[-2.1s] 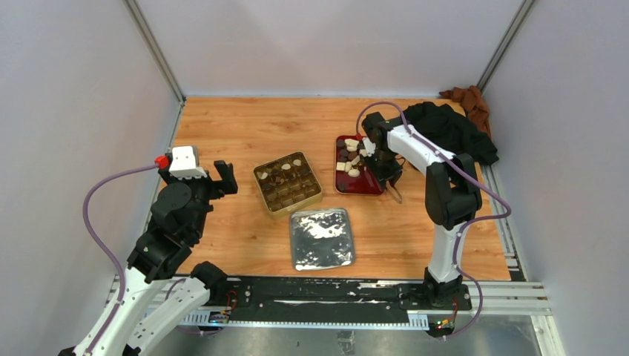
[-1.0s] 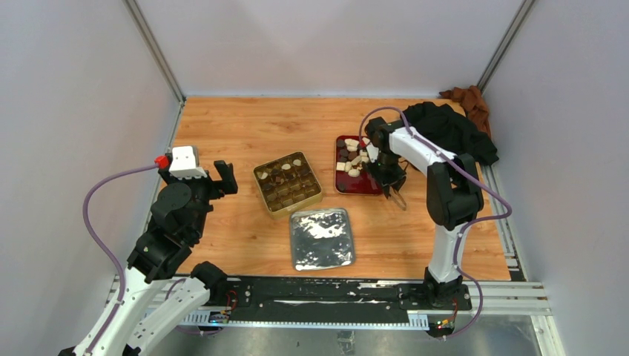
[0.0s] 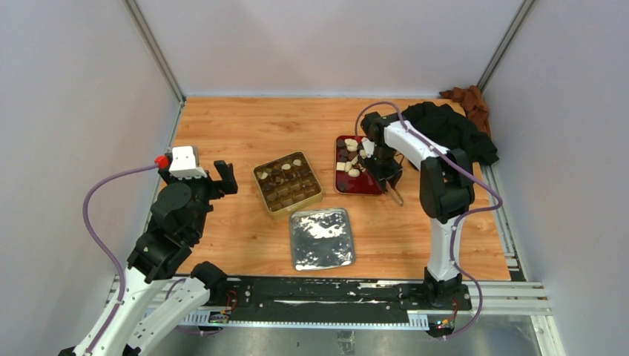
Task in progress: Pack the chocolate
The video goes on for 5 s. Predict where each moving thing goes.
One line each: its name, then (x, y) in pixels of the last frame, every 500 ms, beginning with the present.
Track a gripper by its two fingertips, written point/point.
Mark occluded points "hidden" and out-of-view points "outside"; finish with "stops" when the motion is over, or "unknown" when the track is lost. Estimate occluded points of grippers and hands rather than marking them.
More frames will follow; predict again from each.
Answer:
metal tongs with black tips: (382, 184) (382, 182) (381, 181) (382, 182) (383, 184) (384, 184) (381, 182) (367, 179) (345, 177) (324, 176) (318, 174)
robot's left gripper: (196, 166)/(230, 163) (196, 166)/(230, 163) (196, 166)/(230, 163) (196, 166)/(230, 163) (196, 166)/(230, 163) (196, 166)/(230, 163) (202, 166)/(236, 163) (249, 167)/(275, 166) (295, 174)/(311, 170) (301, 166)/(314, 159) (307, 159)/(312, 154)
robot's right gripper: (384, 192)/(392, 188) (384, 193)/(392, 189) (382, 190)/(389, 186) (384, 195)/(391, 191) (384, 192)/(390, 189) (389, 191)/(393, 189) (384, 187)/(388, 185) (366, 182)/(370, 180) (340, 183)/(343, 181) (323, 187)/(326, 184) (320, 188)/(323, 185)

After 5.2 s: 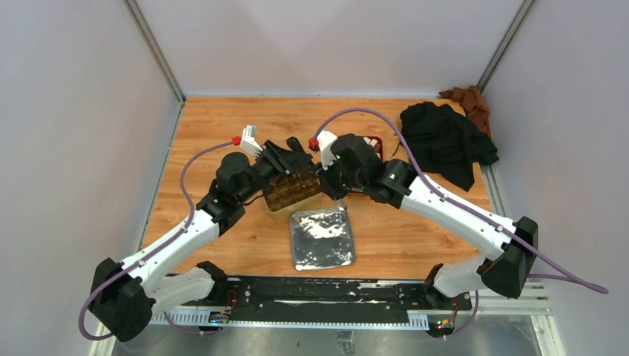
metal tongs with black tips: (318, 174) (321, 179) (326, 178) (335, 179) (357, 181) (376, 180) (380, 175) (377, 172) stops
robot's left gripper: (308, 159)/(311, 156) (308, 166)/(309, 161) (308, 165)/(308, 160) (302, 169)/(302, 155) (263, 158)/(276, 149) (209, 156)/(241, 153) (197, 167)/(232, 166) stops
robot's right gripper: (320, 188)/(323, 185) (320, 190)/(326, 184) (319, 187)/(324, 181) (332, 187)/(338, 182) (357, 189)/(364, 184) (376, 188)/(383, 185) (380, 185)/(387, 182) (375, 180)/(384, 177) (374, 180)/(383, 177) stops

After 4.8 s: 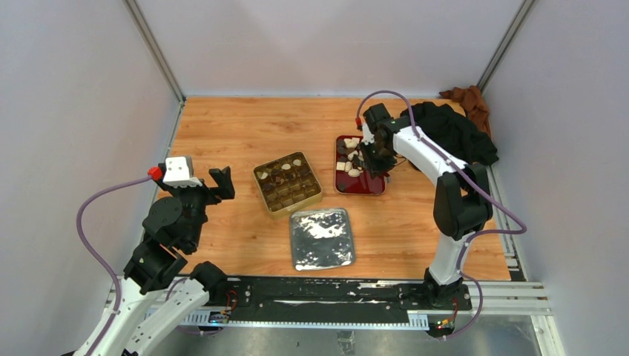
metal tongs with black tips: (372, 169) (375, 168) (363, 173) (344, 176) (332, 183) (328, 186) (327, 187) (333, 184) (351, 180) (367, 182) (369, 181)
white chocolate piece: (356, 160) (358, 158) (345, 162) (323, 166) (310, 174) (307, 178) stops
robot's right gripper: (373, 177)/(379, 175) (377, 175)/(381, 173) (367, 178)/(371, 176) (345, 180)/(350, 178) (333, 191)/(337, 188) (331, 194)/(335, 190) (330, 195)/(337, 189) (334, 191)/(340, 186) (356, 187)/(363, 182) (371, 190)/(378, 186) (373, 190)/(381, 186)

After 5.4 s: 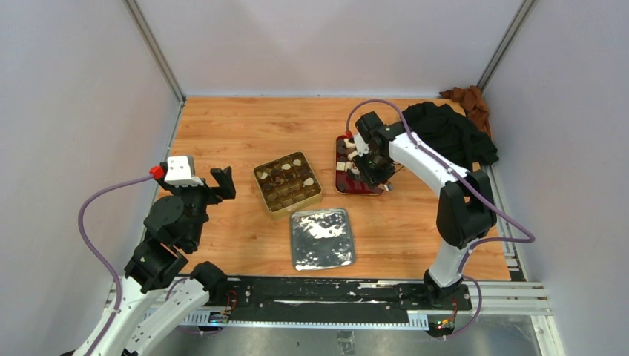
metal tongs with black tips: (371, 180) (371, 180) (371, 180) (369, 181) (352, 180) (333, 185) (321, 190) (318, 192) (318, 192) (321, 188) (338, 186)
white chocolate piece: (354, 173) (354, 172) (354, 171) (350, 170) (329, 169) (309, 175) (298, 182) (296, 183) stops
robot's right gripper: (372, 189)/(379, 184) (369, 188)/(376, 184) (371, 188)/(376, 186) (371, 187)/(376, 184) (355, 187)/(360, 184) (336, 192)/(340, 188) (324, 199)/(328, 195) (321, 200)/(326, 195) (320, 201)/(327, 194) (323, 197)/(329, 191) (342, 191)/(348, 185)

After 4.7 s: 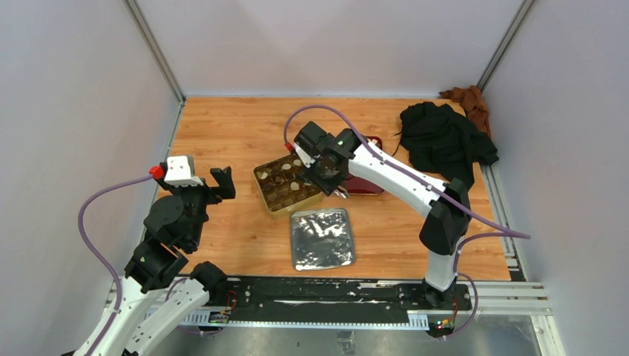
metal tongs with black tips: (323, 186) (345, 186) (359, 188) (359, 188) (359, 188) (362, 185) (364, 184) (364, 184) (364, 182) (363, 180) (349, 179)
dark chocolate piece: hidden hidden hidden hidden hidden hidden hidden hidden hidden (346, 167) (327, 166)
robot's right gripper: (326, 193)/(332, 186) (349, 192)/(356, 186) (363, 200)/(370, 194) (359, 200)/(366, 194) (360, 200)/(367, 195) (363, 198)/(370, 194) (365, 197)/(373, 192) (364, 199)/(372, 194) (365, 196)/(370, 193) (366, 190)/(370, 187) (355, 186)/(359, 183)

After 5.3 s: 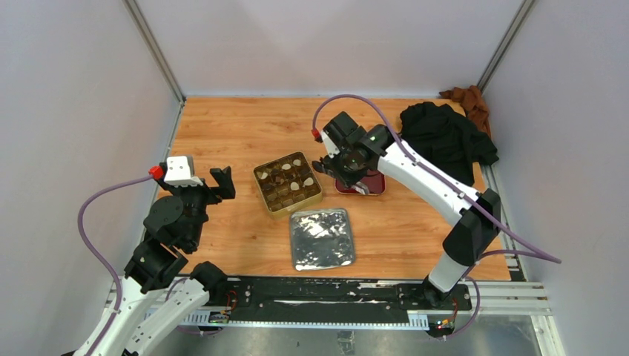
metal tongs with black tips: (341, 179) (320, 184) (309, 191) (306, 194) (307, 194) (315, 190) (343, 184) (364, 178) (363, 174) (363, 170) (363, 168)
dark chocolate piece: (317, 165) (297, 174) (285, 183) (283, 188) stops
robot's right gripper: (345, 185)/(348, 182) (322, 192)/(325, 188) (313, 199)/(316, 195) (310, 203)/(313, 199) (309, 204)/(315, 198) (319, 197)/(324, 191) (352, 189)/(358, 184) (367, 187)/(373, 183) (368, 187)/(374, 182) (367, 188)/(374, 182) (368, 182)/(376, 177)

